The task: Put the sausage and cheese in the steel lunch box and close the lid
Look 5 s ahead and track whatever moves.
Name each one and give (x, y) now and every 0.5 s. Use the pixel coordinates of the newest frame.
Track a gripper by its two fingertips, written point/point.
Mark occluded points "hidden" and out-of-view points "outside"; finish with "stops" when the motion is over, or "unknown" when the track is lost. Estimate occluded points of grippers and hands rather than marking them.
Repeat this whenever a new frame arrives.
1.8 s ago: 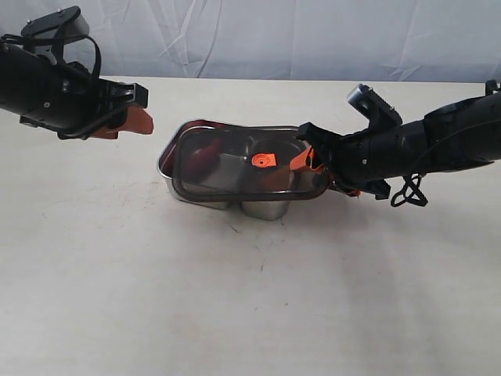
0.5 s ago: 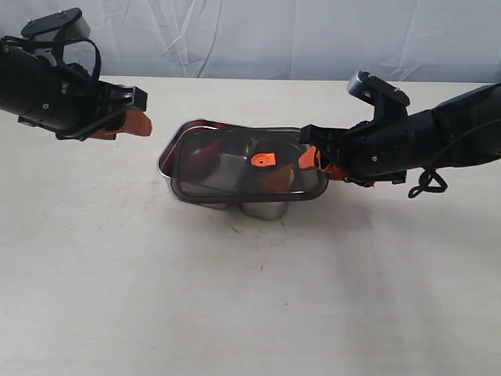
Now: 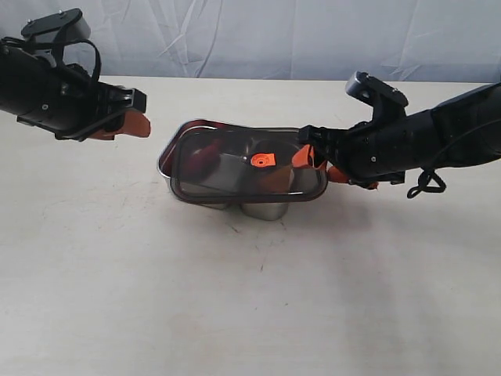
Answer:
dark translucent lid with orange valve: (248, 164) (248, 164) (248, 164) (250, 160) (251, 159) (251, 159) (245, 159) (236, 159) stops
robot's left gripper: (115, 132)/(149, 129) (113, 155)/(119, 155) (177, 218)/(177, 218) (186, 193)/(186, 193) (171, 193)/(172, 193) (157, 183)/(157, 183) (141, 176)/(141, 176) (141, 176)/(141, 176) (145, 186)/(145, 186) (158, 205)/(158, 205) (160, 180)/(161, 180)
robot's right gripper: (291, 159)/(324, 174) (342, 118)/(344, 118) (343, 119)/(343, 119) (346, 118)/(346, 118) (341, 149)/(341, 149) (331, 177)/(331, 177) (320, 184)/(320, 184) (301, 192)/(301, 192) (303, 190)/(303, 190) (315, 182)/(315, 182) (314, 183)/(314, 183)

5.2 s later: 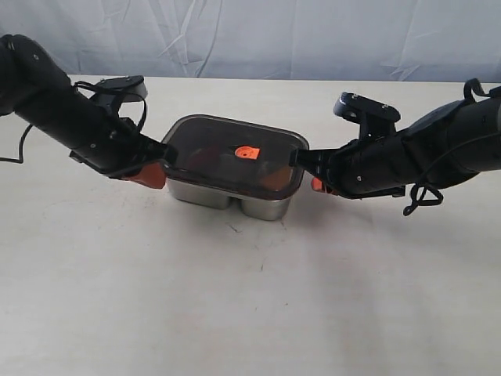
robot's left gripper: (159, 182)/(159, 182) (142, 187)/(143, 188) (162, 138)/(163, 138) (173, 144)/(173, 144) (179, 153)/(179, 153) (179, 154)/(179, 154) (172, 125)/(172, 125) (82, 61)/(82, 61) (64, 66)/(64, 67) stops
robot's right gripper: (313, 184)/(313, 184) (320, 169)/(320, 169) (295, 127)/(295, 127) (283, 158)/(283, 158) (280, 164)/(280, 164) (279, 171)/(279, 171) (290, 164)/(290, 164) (398, 145)/(398, 145) (416, 158)/(416, 158) outside outside

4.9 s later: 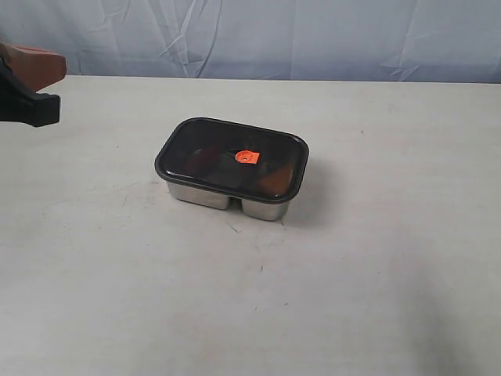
robot's left gripper: (64, 67)/(65, 67) (65, 68)/(65, 68) (65, 69)/(66, 69) (65, 69)/(66, 69) (16, 81)/(17, 82) outside outside outside outside stops

